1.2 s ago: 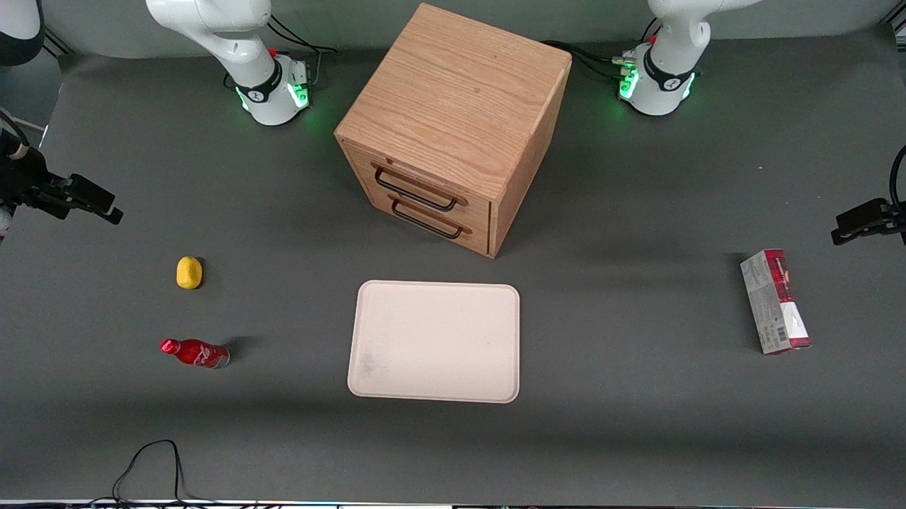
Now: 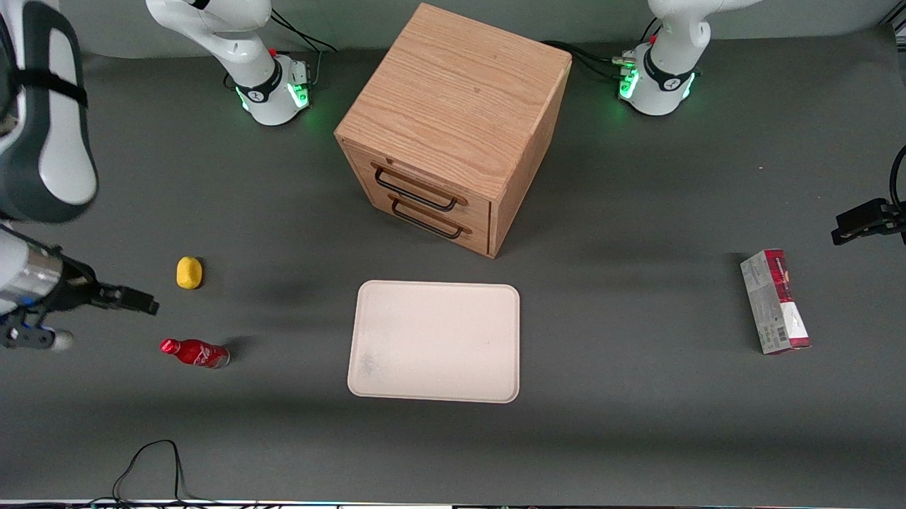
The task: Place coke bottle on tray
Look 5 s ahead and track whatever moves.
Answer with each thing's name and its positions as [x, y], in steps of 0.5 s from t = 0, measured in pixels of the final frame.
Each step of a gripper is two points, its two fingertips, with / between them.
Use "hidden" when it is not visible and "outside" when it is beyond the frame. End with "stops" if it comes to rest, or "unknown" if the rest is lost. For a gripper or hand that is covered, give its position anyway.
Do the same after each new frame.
red coke bottle: [198, 353] [198, 353] [198, 353] [197, 353] [189, 356] [165, 339] [176, 317] [277, 325] [336, 358] [351, 363] [365, 368]
gripper: [110, 302]/[154, 308] [148, 337]/[188, 342] [156, 346]/[196, 350] [165, 349]/[192, 351] [167, 351]/[182, 352] [125, 335]/[143, 336] [138, 298]/[158, 301] [247, 308]/[265, 312] [318, 353]/[333, 357] [335, 357]/[350, 361] [337, 360]/[360, 366]

